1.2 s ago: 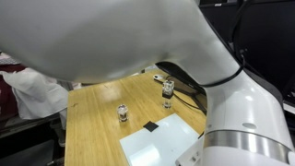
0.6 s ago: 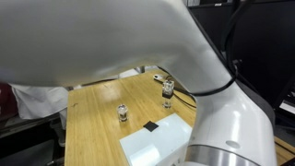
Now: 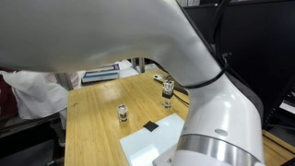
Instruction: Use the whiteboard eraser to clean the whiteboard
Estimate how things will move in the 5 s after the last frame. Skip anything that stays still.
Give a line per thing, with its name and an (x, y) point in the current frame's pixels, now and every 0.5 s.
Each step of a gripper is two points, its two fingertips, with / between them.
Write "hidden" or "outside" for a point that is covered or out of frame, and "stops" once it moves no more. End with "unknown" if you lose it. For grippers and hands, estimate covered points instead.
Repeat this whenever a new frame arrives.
black whiteboard eraser: hidden hidden hidden (204, 154) (197, 157) (184, 162) (189, 156) (196, 148) (193, 149) (177, 155) (151, 158)
robot gripper: outside outside outside (209, 148)/(203, 161) (203, 151)/(197, 162) (190, 157)/(184, 164) (195, 150)/(189, 160) (201, 143)/(195, 155) (197, 143)/(192, 156) (181, 148)/(177, 162) (156, 151)/(151, 164)

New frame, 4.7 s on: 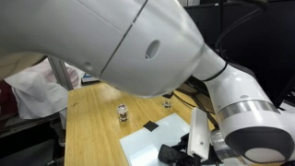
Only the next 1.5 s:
black whiteboard eraser: (170, 156) (142, 160) (127, 163) (127, 164)
robot gripper: (174, 148)/(170, 163) (146, 152)/(142, 164) (132, 156)/(128, 164) (131, 159)/(127, 164)

